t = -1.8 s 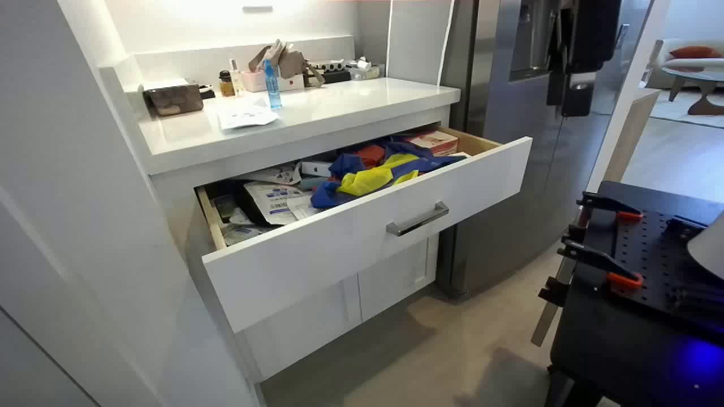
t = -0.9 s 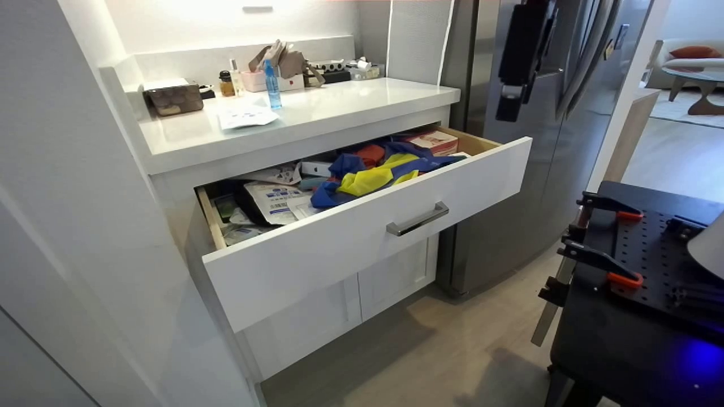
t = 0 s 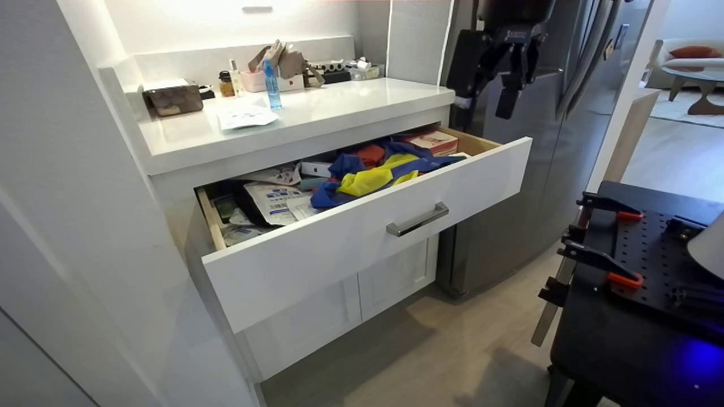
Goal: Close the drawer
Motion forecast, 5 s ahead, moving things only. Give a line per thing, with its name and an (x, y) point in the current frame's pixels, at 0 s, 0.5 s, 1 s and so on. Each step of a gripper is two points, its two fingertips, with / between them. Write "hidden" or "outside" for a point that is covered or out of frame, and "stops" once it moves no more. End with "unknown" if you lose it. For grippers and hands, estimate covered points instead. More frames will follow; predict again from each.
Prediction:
gripper: (498, 117)/(462, 126) (483, 127)/(432, 123) (476, 133)/(423, 124) (479, 136)/(428, 121) (486, 176)/(440, 155) (473, 185)/(436, 158) (473, 195)/(440, 166) (478, 215)/(441, 185) (471, 231)/(437, 199) (453, 254)/(426, 221) (434, 255)/(410, 221)

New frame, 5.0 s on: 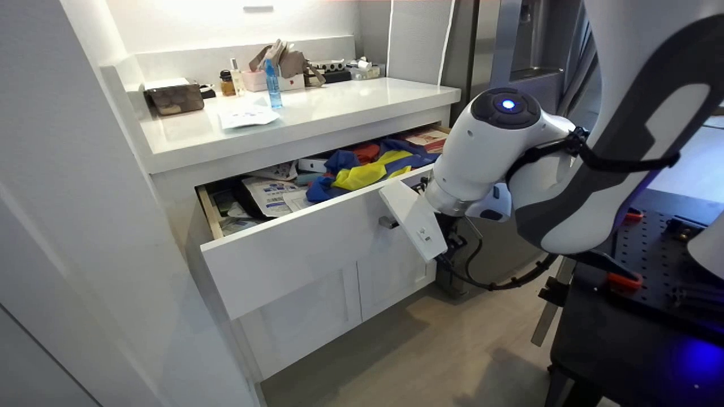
white drawer with metal handle: (359, 205) (354, 200) (355, 201) (356, 203) (359, 205) (355, 201) (352, 198) (346, 193) (339, 188) (336, 185) (334, 182)
gripper: (434, 255)/(410, 221) (425, 248)/(401, 213) (424, 236)/(400, 199) (429, 227)/(410, 197) (407, 206)/(402, 197) (401, 199)/(401, 199) (394, 192)/(394, 192) (380, 175)/(380, 175) (376, 153)/(376, 152) (376, 144)/(376, 144) (363, 138)/(363, 138)

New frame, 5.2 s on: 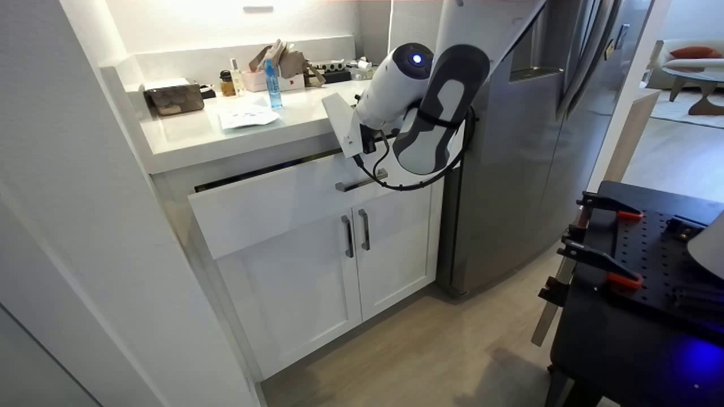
gripper: (350, 142)/(350, 141) (330, 136)/(330, 136) (381, 192)/(381, 192) (378, 196)/(377, 196) (345, 166)/(344, 165) (338, 162)/(338, 162) (338, 162)/(338, 161) (337, 161)/(337, 161) (364, 178)/(363, 178) (417, 195)/(410, 193) (398, 152)/(370, 137)

